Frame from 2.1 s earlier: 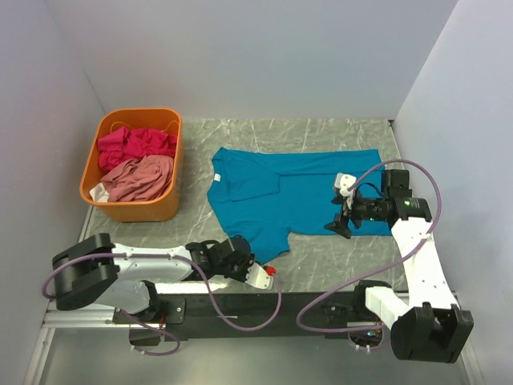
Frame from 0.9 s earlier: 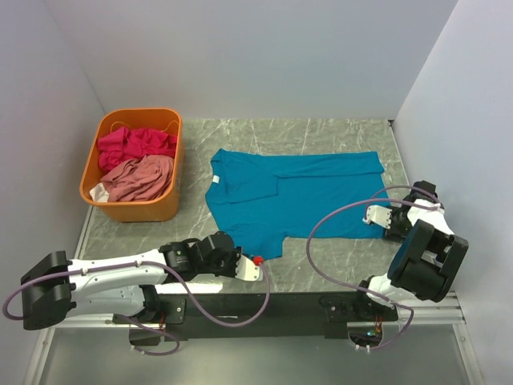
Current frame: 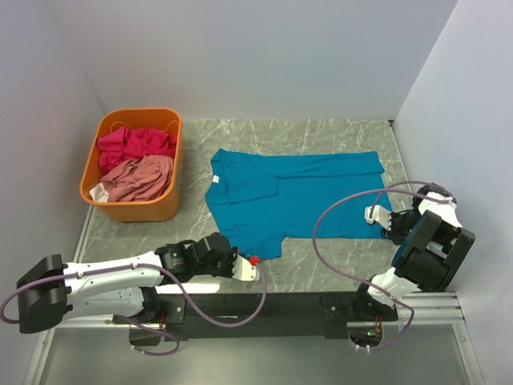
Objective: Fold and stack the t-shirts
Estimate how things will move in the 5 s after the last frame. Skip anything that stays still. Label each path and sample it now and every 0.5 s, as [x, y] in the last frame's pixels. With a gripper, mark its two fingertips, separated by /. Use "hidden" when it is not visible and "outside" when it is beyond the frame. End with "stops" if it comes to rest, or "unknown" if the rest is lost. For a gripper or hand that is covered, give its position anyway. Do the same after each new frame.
robot's left gripper: [238, 260]/[238, 260] [238, 260]/[238, 260] [238, 259]/[238, 259] [240, 253]/[240, 253] [240, 246]/[240, 246] [236, 229]/[236, 229] [239, 217]/[239, 217] stops
robot's right gripper: [395, 244]/[395, 238] [396, 244]/[397, 239] [397, 241]/[397, 241] [393, 237]/[393, 237] [399, 228]/[399, 228] [398, 222]/[398, 222] [398, 220]/[399, 218] [394, 237]/[395, 227] [393, 241]/[394, 233] [395, 243]/[395, 234] [396, 235]/[396, 235]

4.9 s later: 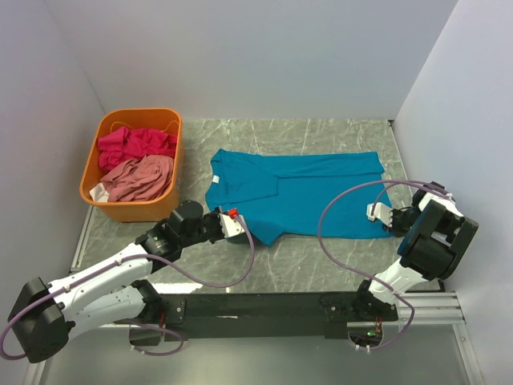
teal t-shirt: [295, 196] [295, 194] [295, 191] [295, 189] [295, 186] [296, 184] stops
robot's left gripper: [236, 219]/[236, 219] [236, 217]/[236, 217] [231, 203]/[231, 203] [233, 197]/[233, 197] [236, 190]/[236, 190] [238, 181]/[238, 181] [239, 175]/[239, 175] [241, 170]/[241, 170] stops
robot's right gripper: [396, 236]/[396, 236] [394, 226]/[394, 226] [390, 215]/[390, 215] [393, 201]/[393, 201] [392, 189]/[392, 189] [391, 189]/[391, 189] stops

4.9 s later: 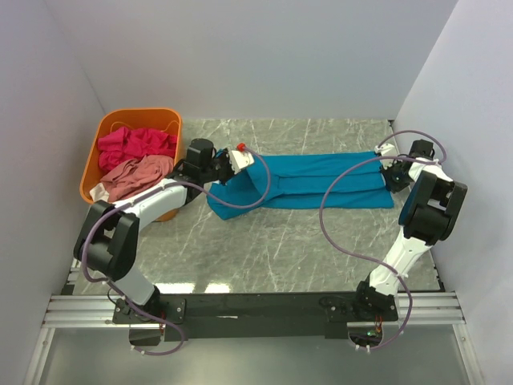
robot's left gripper: [242, 167]/[242, 167] [243, 165]/[243, 165] [243, 164]/[243, 164] [251, 157]/[251, 157] [260, 158]/[260, 158] [264, 156]/[264, 156] [268, 154]/[268, 154] [270, 148]/[270, 148] [271, 144]/[271, 144] [270, 148]/[270, 148] [268, 152]/[268, 152]
robot's right gripper: [387, 189]/[387, 189] [388, 187]/[388, 187] [387, 188]/[387, 188] [387, 188]/[387, 188] [387, 188]/[387, 188] [387, 187]/[387, 187] [387, 187]/[387, 187] [388, 187]/[388, 187] [387, 187]/[387, 187] [388, 187]/[388, 187] [384, 185]/[396, 180]

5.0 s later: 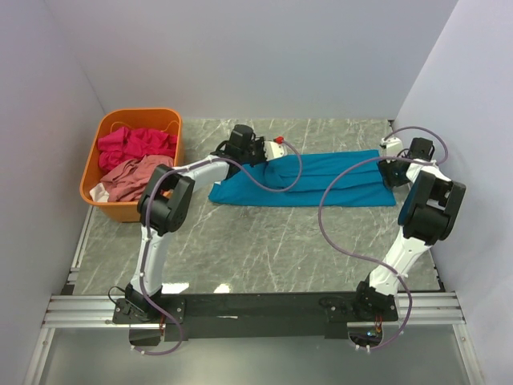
robot's left gripper: [268, 152]/[268, 152] [264, 147]/[267, 155] [230, 116]/[252, 127] [177, 137]/[204, 140] [174, 180]/[200, 184] stops
robot's right gripper: [384, 184]/[396, 179] [375, 174]/[390, 168] [335, 188]/[348, 175] [276, 183]/[287, 166] [266, 186]/[280, 169] [266, 190]/[276, 177] [273, 182]/[274, 181] [279, 172]/[279, 172] [282, 166]/[282, 166] [287, 165]/[290, 162] [292, 166]/[301, 158]

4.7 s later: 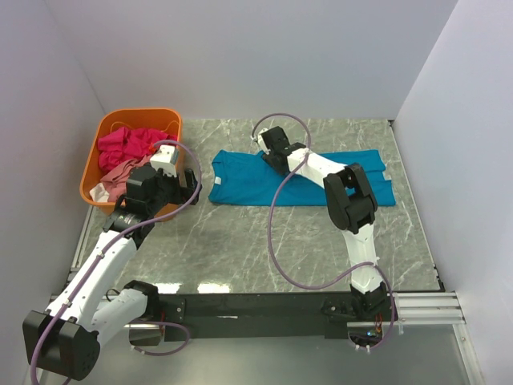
robot's left gripper: [175, 181]/[201, 185] [175, 181]/[201, 185] [176, 181]/[202, 186] [177, 182]/[203, 187] [178, 183]/[203, 188] [178, 183]/[203, 187] [178, 183]/[203, 187] [178, 183]/[203, 187] [178, 183]/[203, 187] [179, 184]/[205, 187] [212, 197]/[231, 194]
robot's right gripper: [285, 168]/[294, 160] [299, 161]/[308, 156] [304, 168]/[313, 164] [288, 171]/[295, 170] [283, 172]/[289, 171] [285, 172]/[291, 171] [288, 172]/[288, 172] [290, 171]/[290, 171] [293, 169]/[293, 169] [298, 168]/[311, 164] [321, 199]/[334, 179]

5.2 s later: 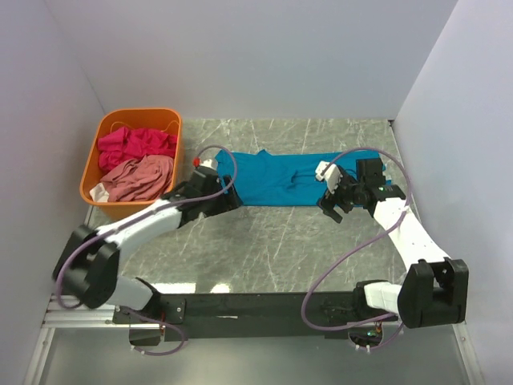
teal t-shirt: [301, 179] [301, 179] [299, 180] [297, 181] [297, 181] [297, 181] [298, 184] [300, 193] [301, 199] stops
robot's left gripper: [222, 208]/[241, 202] [218, 203]/[232, 192] [217, 202]/[221, 199] [209, 205]/[217, 200] [207, 205]/[226, 196] [210, 188]/[230, 181] [209, 190]/[230, 185] [213, 193]/[233, 188] [205, 171]/[227, 166] [197, 206]/[216, 201] [199, 209]/[218, 203]
robot's right gripper: [324, 212]/[335, 191] [335, 215]/[346, 194] [342, 218]/[349, 197] [357, 217]/[359, 196] [361, 212]/[363, 200] [365, 207]/[366, 204] [367, 210]/[367, 210] [367, 238]/[367, 238] [345, 204]/[358, 182] [284, 158]/[298, 154] [278, 167]/[290, 165]

